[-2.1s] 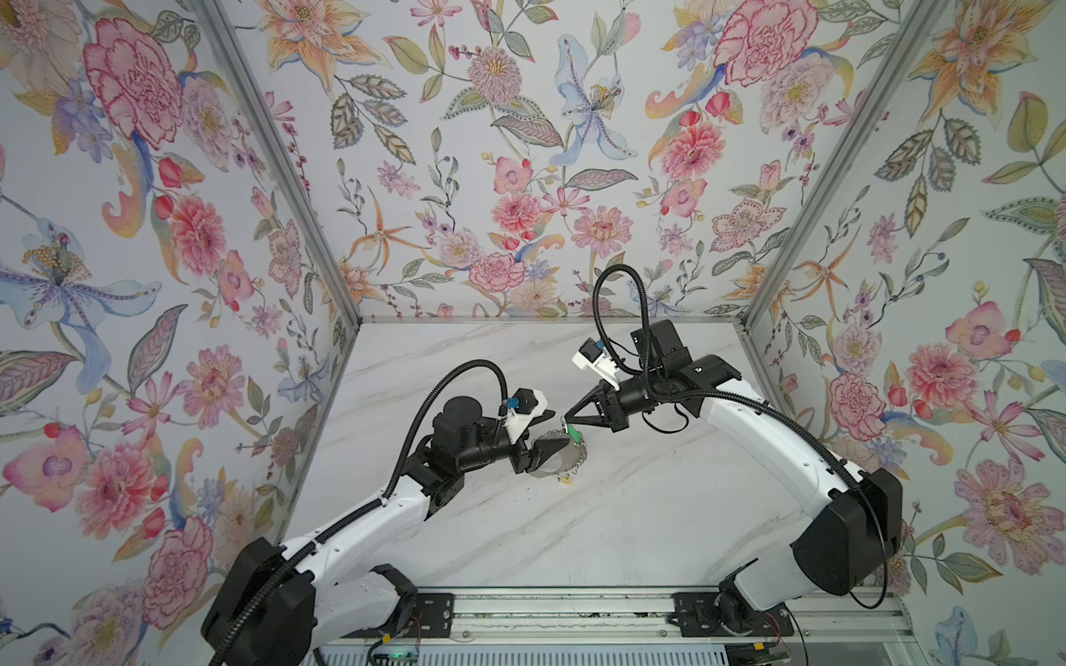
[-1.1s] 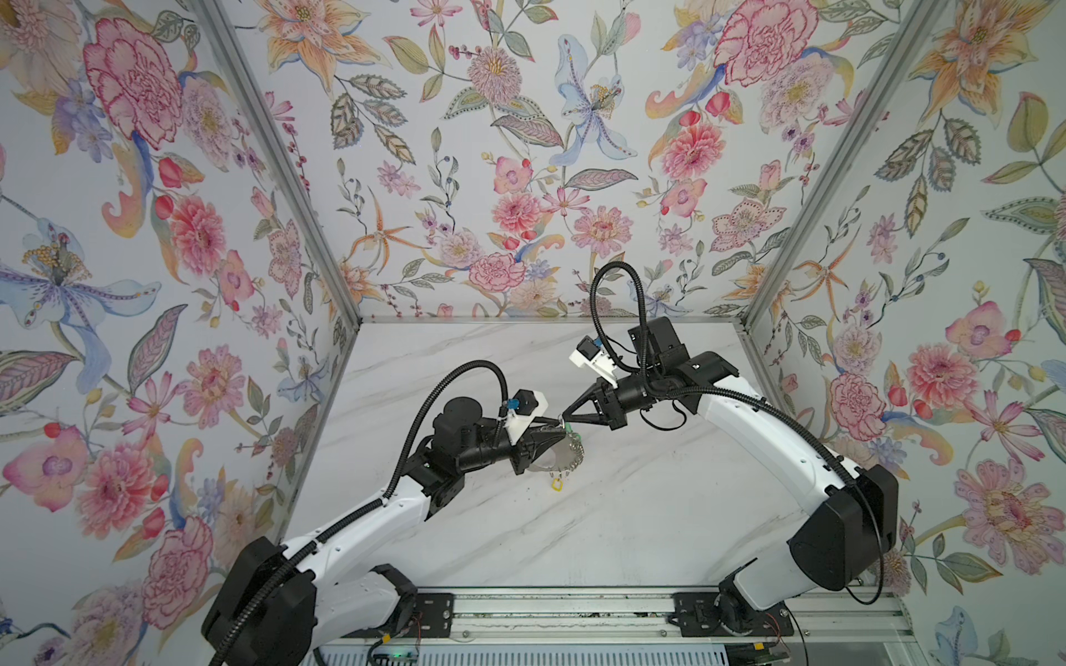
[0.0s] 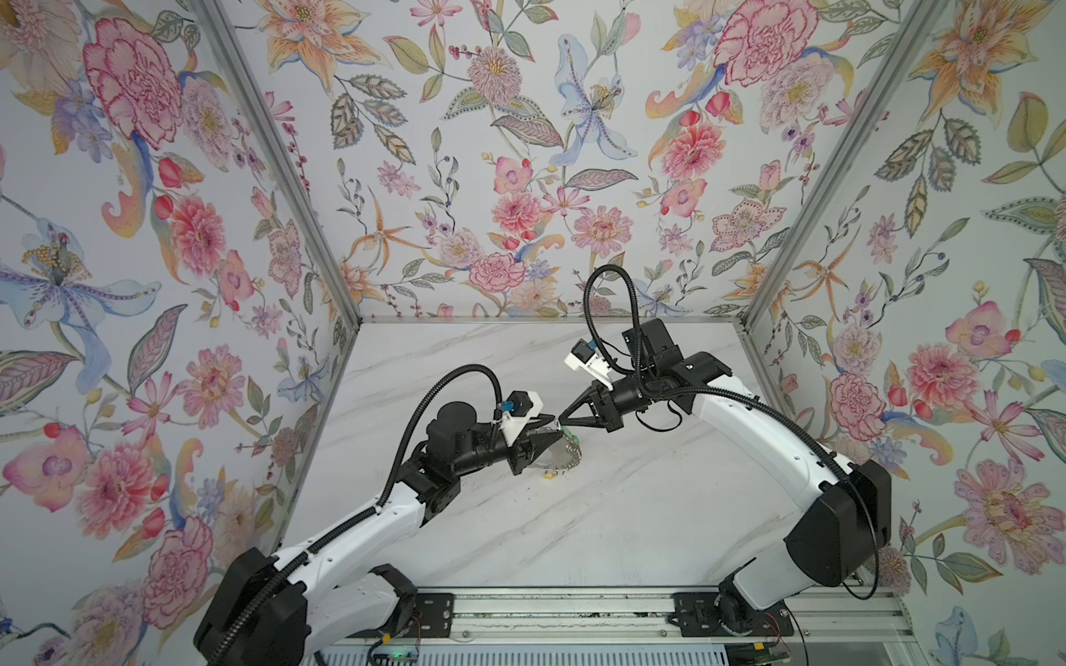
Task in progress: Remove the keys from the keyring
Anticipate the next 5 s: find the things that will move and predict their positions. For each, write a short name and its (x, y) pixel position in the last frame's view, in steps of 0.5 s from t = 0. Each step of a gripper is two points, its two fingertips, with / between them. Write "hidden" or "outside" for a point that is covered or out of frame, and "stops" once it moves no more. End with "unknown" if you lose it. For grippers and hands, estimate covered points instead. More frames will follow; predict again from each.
key with yellow tag: (550, 473) (551, 478) (555, 479) (554, 479) (552, 483) (554, 478) (555, 474) (556, 472) (558, 468) (564, 463) (560, 494)
robot's left gripper: (554, 419)/(563, 434) (559, 422)/(564, 433) (556, 419)/(564, 432) (555, 418)/(563, 433) (553, 419)/(560, 431) (553, 419)/(561, 432) (555, 422)/(560, 431) (553, 422)/(558, 429) (546, 413)/(560, 433) (540, 401)/(559, 426) (536, 387)/(553, 403)

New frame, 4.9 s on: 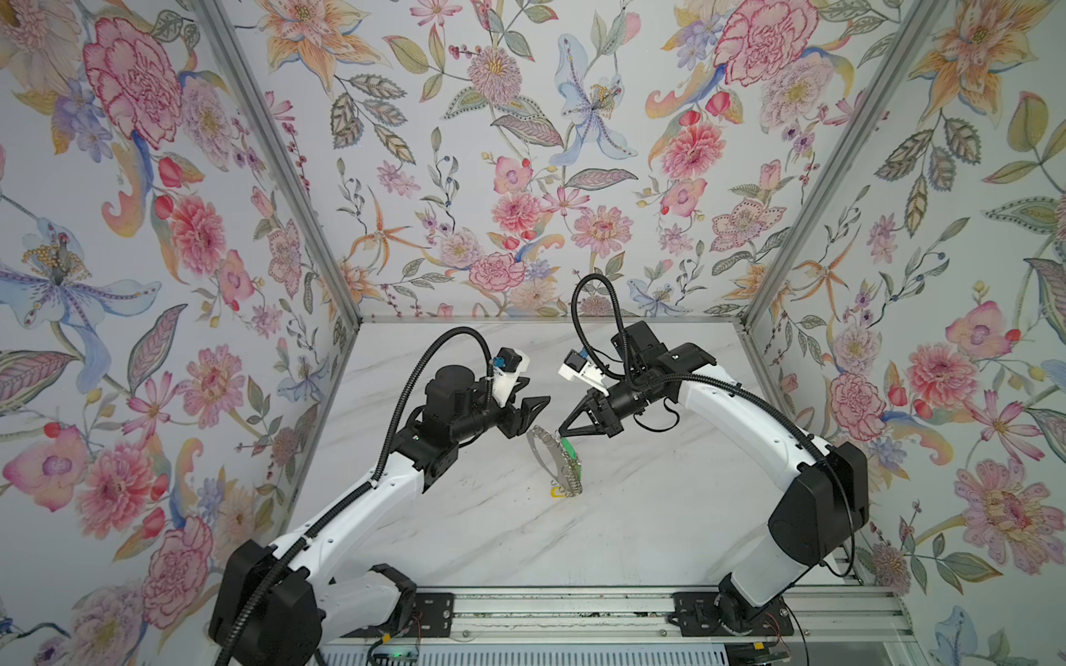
key with yellow tag: (556, 491) (573, 503) (583, 491) (536, 468) (550, 485) (576, 498) (555, 485) (585, 479) (528, 467) (565, 464) (572, 470)
robot's left gripper: (530, 382)/(549, 400) (543, 404)/(557, 418) (547, 423)/(558, 437) (551, 419)/(559, 433) (551, 421)/(558, 434) (547, 426)/(555, 438) (539, 408)/(550, 422) (544, 413)/(554, 426) (545, 413)/(554, 426) (546, 421)/(554, 433) (548, 421)/(555, 433)

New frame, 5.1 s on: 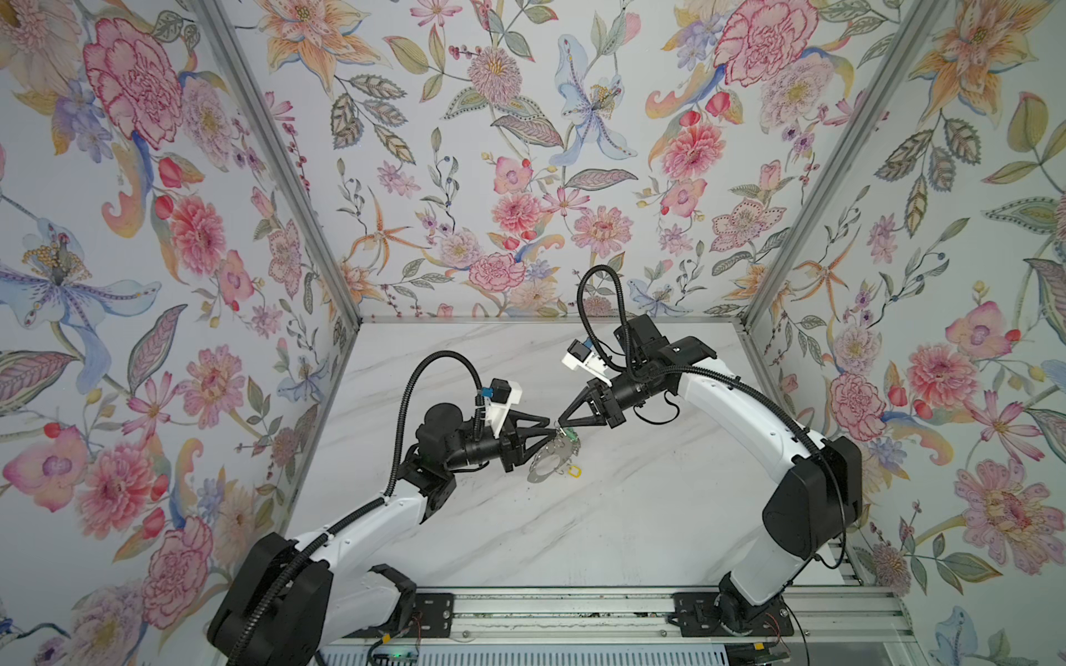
key with yellow tag: (573, 471) (561, 470) (547, 491) (553, 488) (560, 484) (568, 483) (564, 471) (554, 460) (552, 481) (554, 485) (565, 459)

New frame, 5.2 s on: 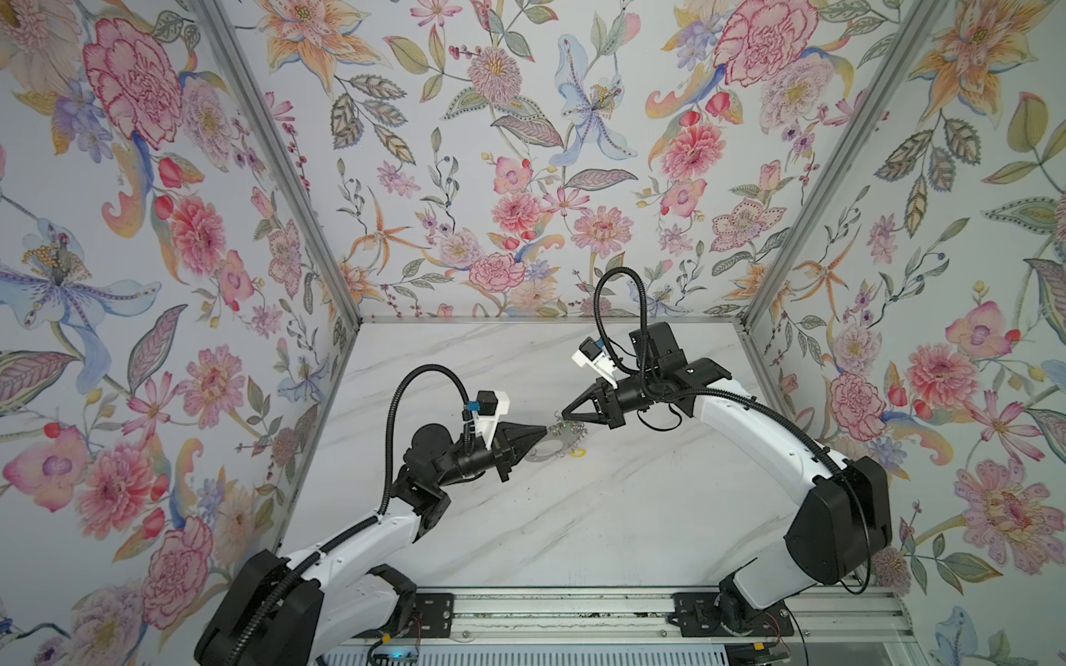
large metal keyring disc: (553, 441) (553, 439) (547, 451) (543, 465) (547, 460) stops
key with green tag: (561, 431) (561, 434) (565, 453) (564, 455) (558, 443) (555, 440) stops
key with yellow tag: (576, 451) (569, 457) (549, 485) stops
robot's left gripper: (544, 429)/(545, 430) (545, 427)/(548, 432) (526, 407)/(542, 427) (523, 392)/(540, 409) (538, 427)/(546, 439) (540, 428)/(546, 440) (542, 429)/(548, 441) stops
robot's right gripper: (563, 415)/(563, 415) (560, 418)/(560, 418) (557, 424)/(557, 424) (555, 436)/(555, 436) (557, 428)/(557, 428) (555, 428)/(555, 428) (552, 431)/(552, 431) (549, 427)/(549, 427) (548, 427)/(548, 427) (551, 423)/(551, 423) (555, 420)/(555, 419)

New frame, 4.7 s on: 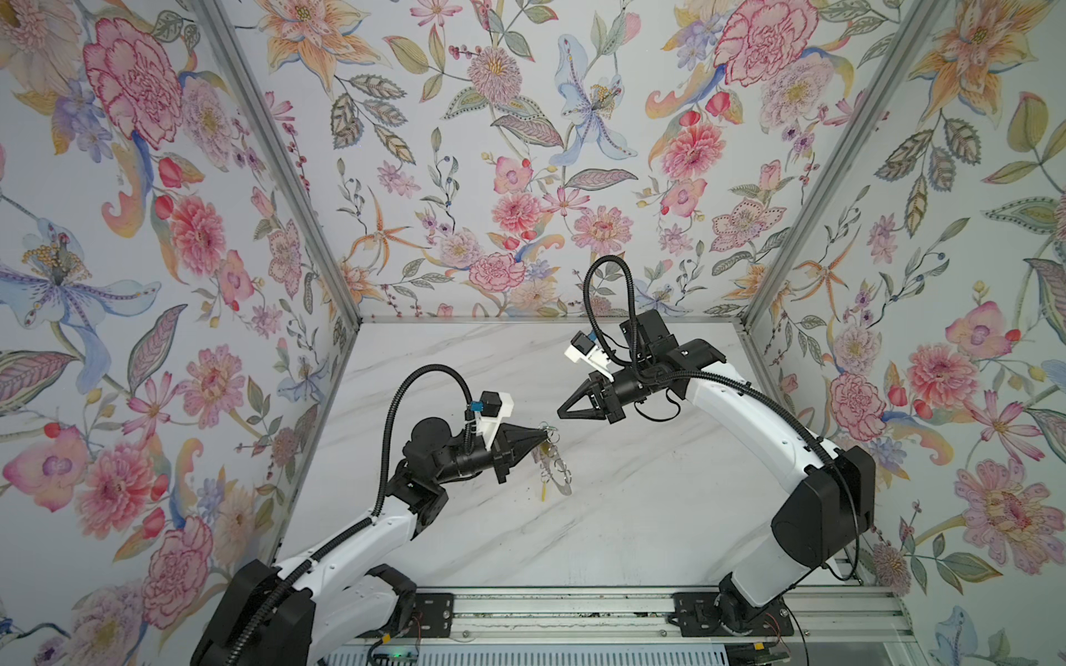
robot's right gripper: (559, 415)/(559, 415) (546, 425)/(546, 422) (542, 423)/(542, 419) (539, 424)/(539, 422) (538, 429)/(538, 425) (539, 428)/(539, 428) (544, 426)/(544, 426) (549, 424)/(549, 424) (558, 420)/(558, 420) (556, 423)/(556, 423) (566, 437)/(567, 434)

